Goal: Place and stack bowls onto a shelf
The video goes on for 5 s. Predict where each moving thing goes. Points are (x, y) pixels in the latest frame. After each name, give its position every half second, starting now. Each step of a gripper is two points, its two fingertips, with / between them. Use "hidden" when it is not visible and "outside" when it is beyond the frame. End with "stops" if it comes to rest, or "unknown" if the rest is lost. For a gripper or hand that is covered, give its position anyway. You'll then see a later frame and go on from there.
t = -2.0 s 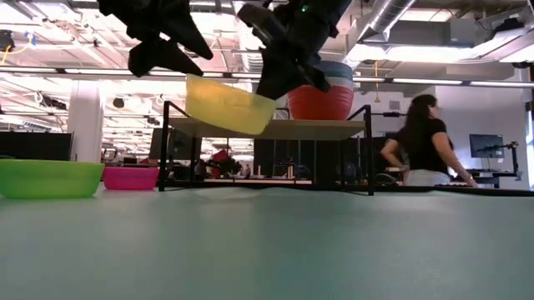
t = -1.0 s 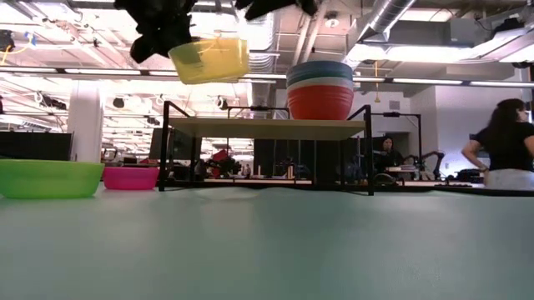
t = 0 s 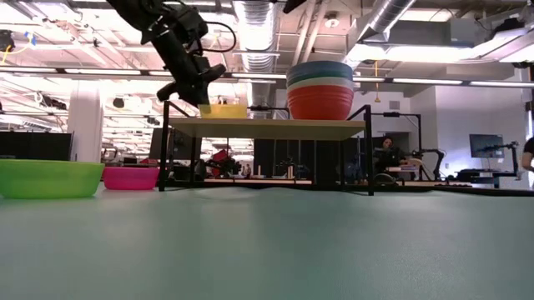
robot's left gripper: (209, 112)/(210, 112) (196, 90)/(204, 89) (153, 119)/(163, 118) (138, 146)/(148, 145) (160, 91)/(167, 87) (158, 48)/(159, 40) (137, 28)/(137, 19) (115, 38)/(113, 29) (86, 67)/(84, 60) (43, 128)/(43, 123) (76, 128)/(79, 126)
robot's right gripper: (273, 4)/(284, 14) (278, 11)/(291, 20) (283, 16)/(296, 24) (285, 24)/(296, 31) (276, 31)/(286, 39) (236, 26)/(244, 39) (191, 57)/(206, 73) (104, 49)/(123, 72) (86, 128)/(102, 142) (85, 140)/(111, 160) (111, 133)/(133, 151)

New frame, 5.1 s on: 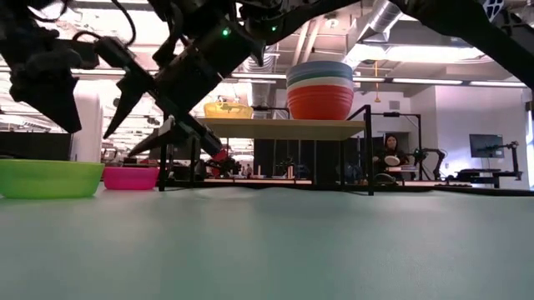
green translucent bowl: (48, 179) (48, 179) (51, 179) (95, 154) (122, 119) (127, 81) (167, 74) (216, 75) (235, 83) (233, 95) (231, 107)
robot's left gripper: (76, 130)/(80, 129) (68, 142)/(73, 142) (61, 166)/(65, 168) (82, 159)/(82, 159) (120, 101)/(120, 101) (132, 60)/(132, 60) (149, 14)/(149, 9) (154, 34)/(160, 31) (168, 67)/(177, 66) (179, 75)/(189, 72) (153, 95)/(163, 94)
robot's right gripper: (111, 133)/(132, 151) (120, 122)/(138, 138) (118, 130)/(137, 147) (145, 108)/(163, 123) (155, 94)/(173, 107) (164, 87)/(174, 94) (215, 55)/(216, 56) (250, 73)/(250, 74) (248, 86)/(249, 87) (245, 82)/(252, 86) (258, 43)/(268, 51)

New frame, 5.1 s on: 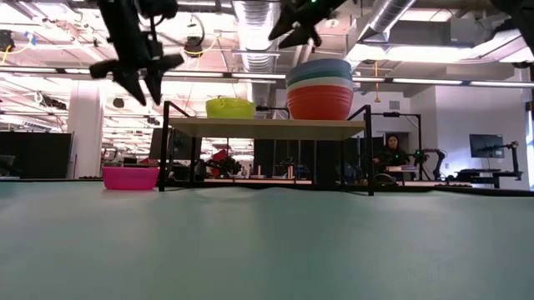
pink translucent bowl: (130, 178) (130, 178) (130, 178) (129, 178) (128, 178) (121, 177) (137, 147) (169, 97) (201, 47) (232, 22) (244, 27)
robot's left gripper: (148, 104)/(160, 103) (131, 135)/(143, 135) (124, 161)/(136, 162) (117, 167)/(130, 170) (91, 162)/(104, 167) (92, 169)/(106, 174) (102, 177)/(105, 178) (121, 116)/(121, 116) (183, 42)/(183, 42) (217, 23)/(217, 23) (228, 17)/(229, 17)
robot's right gripper: (266, 38)/(275, 47) (279, 43)/(288, 51) (282, 46)/(290, 53) (287, 52)/(296, 58) (290, 54)/(298, 59) (292, 56)/(300, 61) (293, 56)/(301, 61) (291, 55)/(297, 60) (258, 10)/(261, 20) outside (260, 21)/(261, 22)

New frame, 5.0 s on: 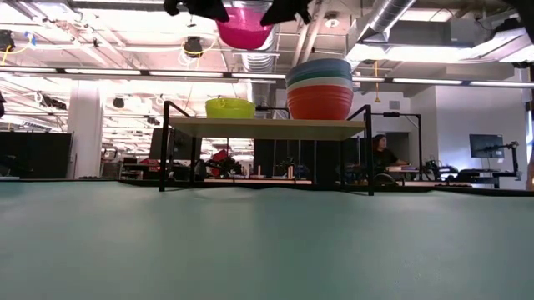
pink translucent bowl: (244, 27) (235, 69) (234, 85) (234, 98) (234, 103) stops
blue translucent bowl: hidden hidden hidden hidden hidden hidden hidden hidden hidden (43, 54) (169, 37)
robot's left gripper: (228, 17)/(229, 17) (211, 31)/(221, 27) (204, 35)/(215, 30) (201, 37)/(213, 31) (115, 65)/(117, 48) outside outside outside outside outside (172, 34)/(172, 34)
robot's right gripper: (260, 21)/(261, 22) (248, 68)/(248, 68) (245, 86)/(246, 87) (242, 81)/(251, 88) (253, 28)/(261, 41) (277, 1)/(290, 13) outside outside outside outside outside/(256, 15)

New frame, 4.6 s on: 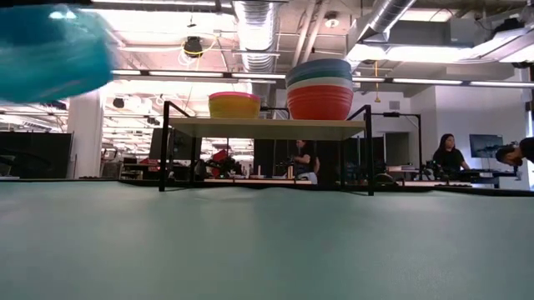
blue translucent bowl: (43, 54) (200, 32) (221, 64) (238, 90) (236, 94) stops
robot's left gripper: (63, 80)/(63, 80) (184, 35)/(184, 35) (216, 72)/(216, 72) (226, 86)/(227, 86) (218, 66)/(225, 62) (209, 98)/(214, 96) (213, 18)/(215, 12) outside outside outside outside
robot's right gripper: outside outside/(257, 12) outside/(285, 6) (281, 6)/(293, 16) outside/(289, 10) outside outside outside outside outside outside

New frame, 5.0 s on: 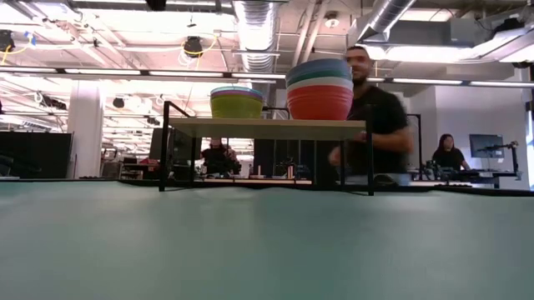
robot's left gripper: outside outside outside outside outside (143, 22)/(143, 22) (138, 51)/(138, 51) (146, 70)/(146, 70) (136, 51)/(136, 51) (123, 56)/(123, 56) (129, 81)/(129, 81)
robot's right gripper: outside outside outside outside outside (432, 3)/(431, 3) (439, 24)/(439, 25) (430, 47)/(429, 47) (428, 50)/(428, 50) (430, 52)/(429, 53) (427, 78)/(426, 80)

